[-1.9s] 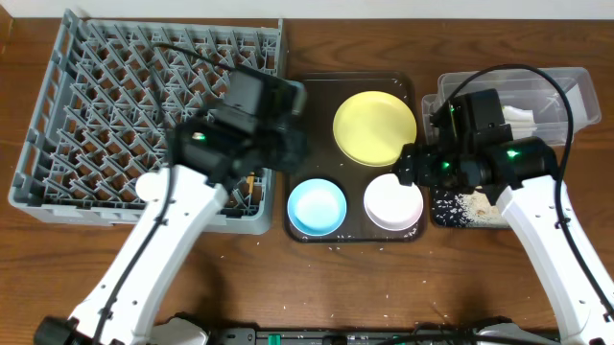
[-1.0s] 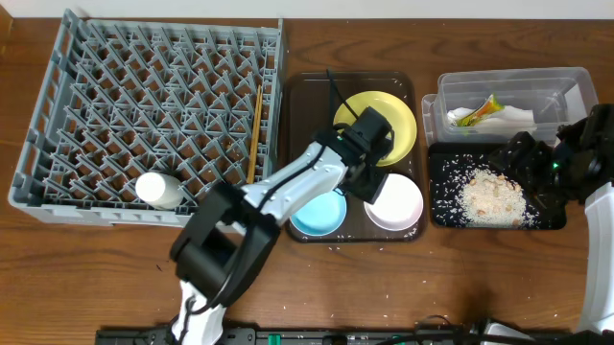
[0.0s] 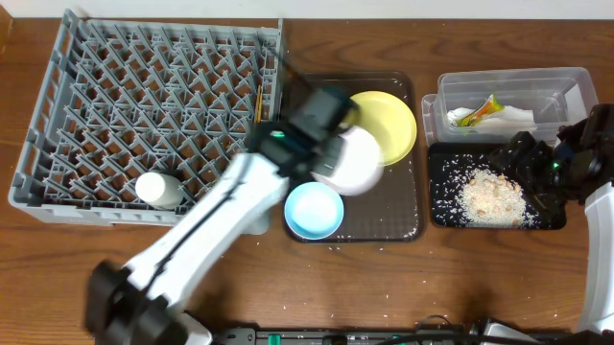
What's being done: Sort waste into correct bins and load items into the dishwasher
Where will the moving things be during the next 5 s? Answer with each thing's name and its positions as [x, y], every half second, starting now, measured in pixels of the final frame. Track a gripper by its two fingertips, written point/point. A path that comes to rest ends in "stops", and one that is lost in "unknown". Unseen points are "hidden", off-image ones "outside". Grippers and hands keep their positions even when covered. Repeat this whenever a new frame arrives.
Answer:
pale pink bowl: [349, 161] [269, 136] [188, 110] [195, 114] [207, 129] [214, 138] [214, 138] [221, 138] [228, 137] [231, 136] [234, 135]
robot's left gripper: [310, 139]/[312, 140] [165, 100]/[167, 100] [168, 103]/[169, 103] [175, 106]/[176, 107] [204, 114]/[211, 118] [247, 121]/[260, 126] [181, 123]/[183, 123] [189, 136]/[191, 135] [233, 121]/[235, 120] [247, 126]/[253, 126] [308, 195]/[310, 195]

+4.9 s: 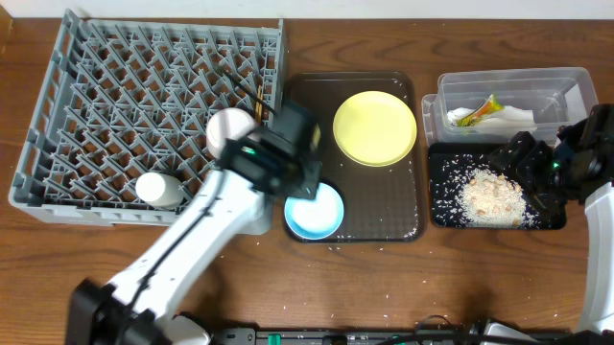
light blue bowl: [314, 210] [328, 206] [350, 208] [350, 208] [323, 183] [290, 151] [179, 84] [133, 112] [132, 115] [139, 112] [138, 113]
robot's left gripper: [305, 182]/[307, 182] [356, 211]/[358, 212] [351, 197]/[372, 204] [318, 190]/[333, 195] [335, 200]/[337, 200] [292, 152]/[294, 153] [148, 89]/[149, 90] [105, 104]/[107, 105] [108, 110]/[109, 110] [120, 105]/[122, 105] [119, 108]/[120, 108]

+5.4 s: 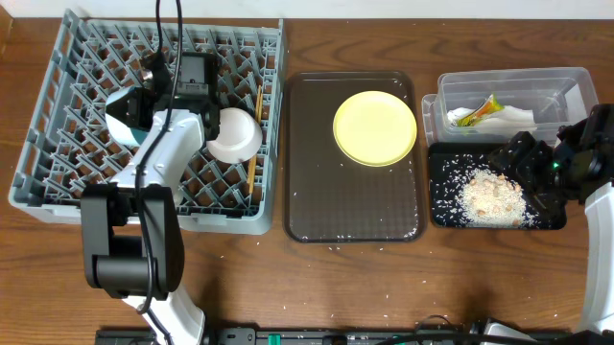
pale pink bowl: [234, 135] [234, 135] [229, 137] [224, 140] [219, 141] stops
light blue bowl: [128, 117] [140, 117] [137, 123] [134, 129] [130, 133] [135, 121] [142, 109] [143, 124] [149, 128] stops
robot's left gripper: [111, 110]/[112, 111] [125, 112]/[129, 114] [161, 104]/[176, 110] [157, 104]/[159, 105] [132, 108]/[144, 111] [131, 108]/[134, 109] [133, 107]/[134, 107] [142, 107]/[145, 107] [146, 110]/[148, 110] [146, 139]/[148, 139] [150, 106]/[152, 106]

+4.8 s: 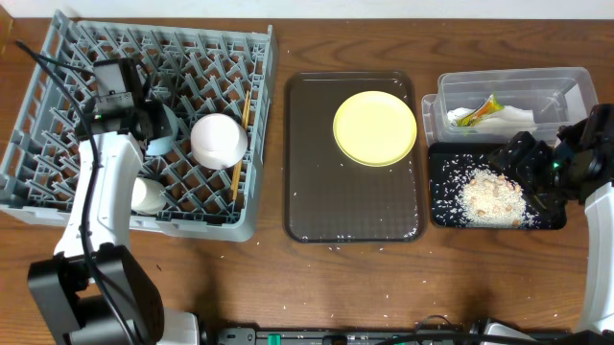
light blue bowl: [153, 129] [152, 130] [144, 134] [143, 134] [143, 135] [140, 135] hidden [137, 136] stops
robot's left gripper: [142, 121]/[144, 121] [142, 119]/[144, 119] [129, 134]/[131, 134] [118, 123]/[120, 123] [114, 137]/[116, 136] [122, 146]/[123, 145] [154, 143]/[156, 142] [230, 145]/[252, 147] [249, 161]/[252, 162] [250, 159]/[254, 159] [248, 157]/[260, 154]

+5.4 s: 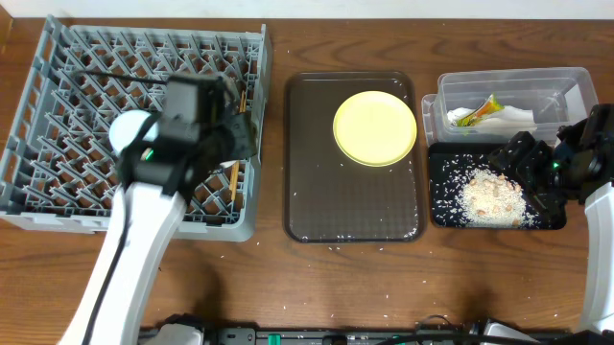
yellow plate: [375, 128] [375, 128] [375, 128] [375, 128] [361, 145] [356, 147] [328, 146] [299, 145] hidden hidden [178, 78]
robot's left gripper: [231, 129]/[254, 126] [162, 159]/[205, 156] [149, 165]/[204, 161] [147, 165]/[206, 161] [146, 165]/[206, 161] [189, 141]/[243, 143] [274, 138]/[305, 141] [284, 136]/[288, 136] [168, 100]/[174, 100] [171, 71]/[176, 73] [164, 66]/[168, 67]
robot's right gripper: [491, 156]/[523, 193] [493, 150]/[524, 186] [434, 144]/[459, 159] [380, 161]/[402, 176] [384, 172]/[385, 173] [397, 154]/[397, 154] [384, 136]/[384, 136] [363, 144]/[385, 135] [369, 140]/[403, 131] stops

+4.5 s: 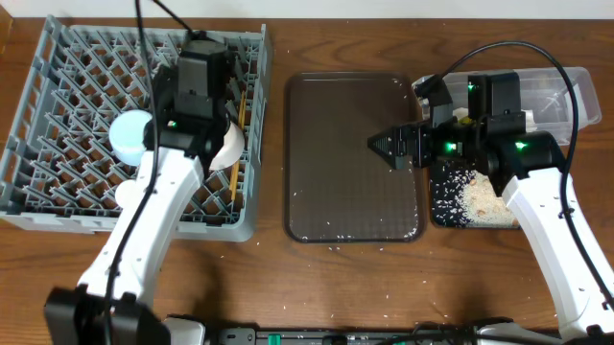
yellow plate: hidden [178, 78] [172, 84] [168, 90] stops
robot's left gripper: [171, 71]/[176, 73] [164, 66]/[168, 67] [161, 64]/[178, 71] [160, 53]/[197, 63] [145, 123]/[203, 122] [153, 130]/[211, 130] [158, 128]/[215, 129] [160, 128]/[216, 129] [160, 128]/[217, 129] [160, 128]/[217, 129] [147, 136]/[210, 135]
robot's right gripper: [370, 142]/[405, 133] [371, 144]/[405, 135] [371, 146]/[405, 138] [372, 146]/[407, 138] [421, 141]/[470, 127] [430, 150]/[483, 132] [441, 168]/[497, 150] [434, 202]/[487, 190] [430, 203]/[480, 192] stops

